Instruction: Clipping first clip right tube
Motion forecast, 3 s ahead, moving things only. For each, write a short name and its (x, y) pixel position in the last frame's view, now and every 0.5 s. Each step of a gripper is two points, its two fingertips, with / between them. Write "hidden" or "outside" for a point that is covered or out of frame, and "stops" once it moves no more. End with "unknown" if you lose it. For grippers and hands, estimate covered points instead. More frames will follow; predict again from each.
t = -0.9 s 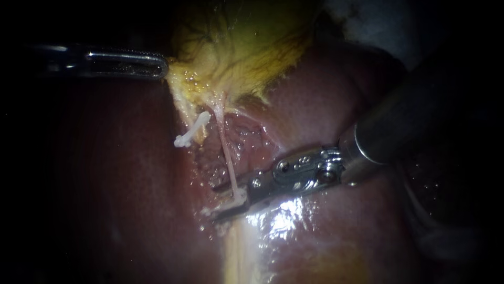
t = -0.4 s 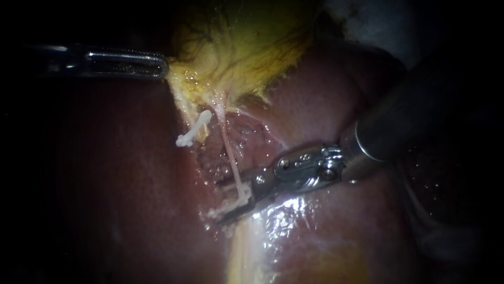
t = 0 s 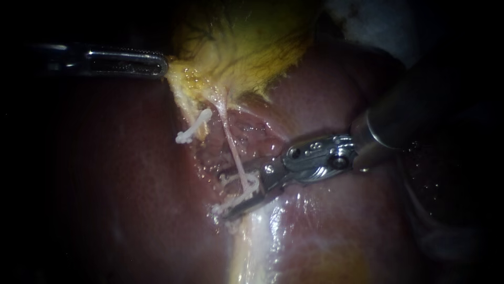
white plastic clip: (239, 192) (240, 187) (235, 197) (230, 211) (225, 220) (223, 221) (220, 222)
thin pink tube: (234, 151) (230, 151) (228, 153) (225, 157) stops
right gripper: (217, 175)/(220, 219) (219, 174)/(224, 217) (210, 188)/(222, 230) (201, 203)/(218, 246) (197, 213)/(214, 252) (196, 219)/(208, 248) (195, 226)/(202, 243)

